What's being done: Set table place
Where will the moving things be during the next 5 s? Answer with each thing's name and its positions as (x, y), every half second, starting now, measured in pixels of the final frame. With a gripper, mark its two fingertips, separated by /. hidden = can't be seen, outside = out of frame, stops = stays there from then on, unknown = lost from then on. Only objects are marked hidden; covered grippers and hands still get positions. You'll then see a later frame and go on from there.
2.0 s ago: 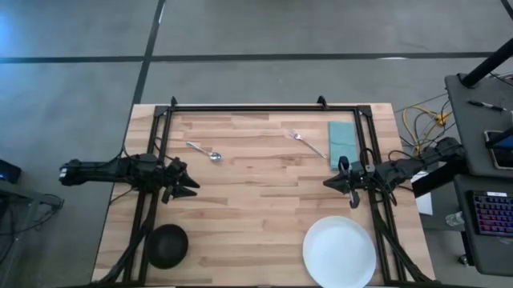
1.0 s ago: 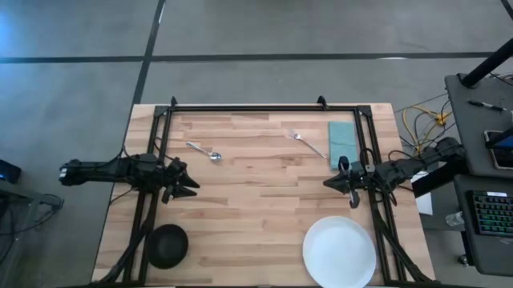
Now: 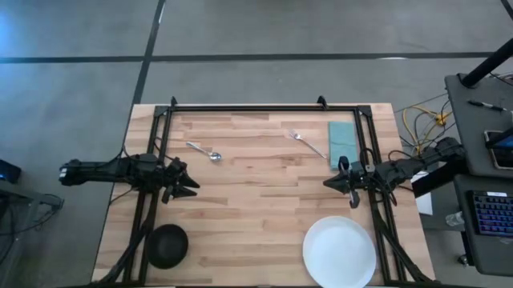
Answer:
robot's right gripper: (323, 183)/(323, 183) (323, 183)/(323, 183) (323, 183)/(323, 183) (323, 183)/(323, 183) (323, 183)/(323, 183) (323, 183)/(323, 183) (323, 183)/(323, 183) (323, 183)/(323, 183) (323, 183)/(323, 183) (323, 183)/(323, 183) (329, 164)/(329, 164)

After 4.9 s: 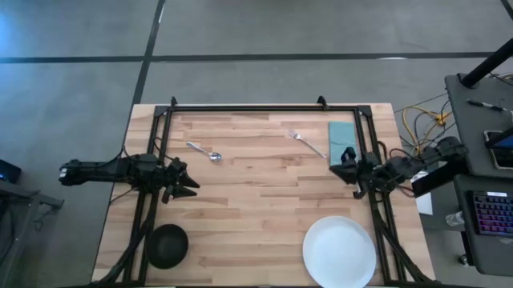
robot's left gripper: (199, 188)/(197, 194) (199, 188)/(197, 194) (202, 180)/(199, 185) (192, 149)/(187, 153) (192, 142)/(187, 146) (211, 155)/(210, 157) (225, 164)/(224, 166) (225, 164)/(224, 167) (226, 167)/(225, 170) (228, 169)/(227, 172) (229, 171)/(229, 174)
robot's right gripper: (329, 167)/(329, 167) (316, 153)/(316, 153) (310, 141)/(310, 141) (296, 129)/(296, 129) (307, 136)/(307, 136) (329, 152)/(330, 150) (338, 190)/(340, 180) (334, 217)/(337, 207) (338, 222)/(341, 212) (338, 226)/(341, 216) (339, 226)/(342, 217)

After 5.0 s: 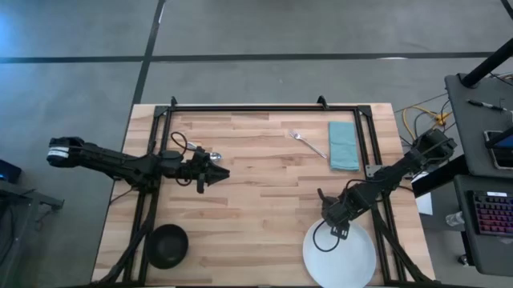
white plate: (339, 253) (330, 254) (297, 234) (265, 213) (260, 199) (265, 193) (261, 194) stops
robot's left gripper: (229, 171)/(229, 174) (229, 171)/(228, 173) (226, 186)/(226, 187) (223, 190)/(223, 191) (221, 193)/(221, 194) (221, 193)/(221, 193) (221, 193)/(221, 194) (226, 188)/(226, 189) (226, 202)/(226, 203) (199, 195)/(199, 196) (179, 219)/(179, 220)
robot's right gripper: (339, 226)/(342, 217) (337, 222)/(337, 222) (312, 198)/(312, 198) (287, 191)/(287, 191) (286, 177)/(286, 177) (288, 178)/(290, 177) (283, 174)/(288, 171) (282, 151)/(288, 146) (279, 159)/(285, 153) (280, 163)/(286, 158) (283, 169)/(289, 162)

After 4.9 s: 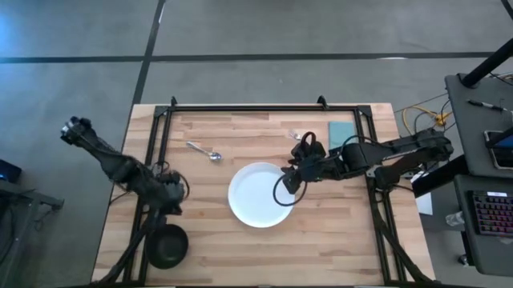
black bowl: (167, 246) (167, 246) (167, 246) (169, 244) (199, 216) (232, 203) (258, 197) (260, 196) (262, 193) (263, 190) (262, 188)
robot's left gripper: (182, 214)/(181, 216) (177, 221)/(175, 226) (174, 224)/(172, 232) (175, 227)/(175, 228) (194, 201)/(194, 201) (236, 173)/(236, 173) (252, 183)/(252, 183) (255, 176)/(255, 176) (255, 177)/(255, 178) (249, 177)/(251, 180) (247, 176)/(250, 180)
robot's right gripper: (283, 169)/(289, 162) (283, 169)/(289, 162) (284, 169)/(289, 162) (286, 170)/(292, 163) (302, 173)/(309, 168) (310, 179)/(318, 177) (314, 185)/(321, 183) stops

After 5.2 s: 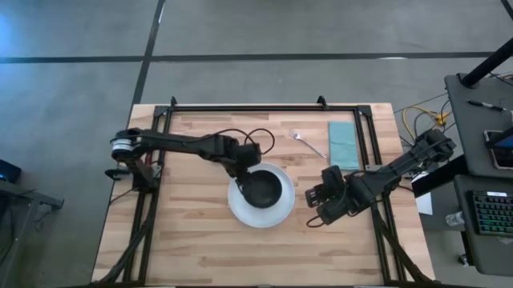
metal fork: (308, 144) (308, 144) (308, 144) (308, 144) (308, 144) (308, 144) (308, 144) (308, 144) (309, 145) (307, 162) (304, 184)
robot's left gripper: (247, 177)/(249, 181) (241, 167)/(242, 171) (236, 174)/(237, 178) (239, 175)/(240, 180) (243, 174)/(244, 178) (243, 174)/(244, 178) (244, 171)/(245, 175) (244, 171)/(245, 175) (243, 171)/(245, 175) (239, 167)/(240, 171) (232, 164)/(233, 169)
robot's right gripper: (315, 187)/(322, 185) (313, 172)/(319, 169) (314, 161)/(319, 157) (313, 158)/(317, 154) (316, 149)/(321, 145) (311, 148)/(314, 144) (301, 139)/(304, 135) (304, 145)/(307, 142) (307, 144)/(307, 144) (308, 164)/(308, 164) (304, 184)/(305, 184)

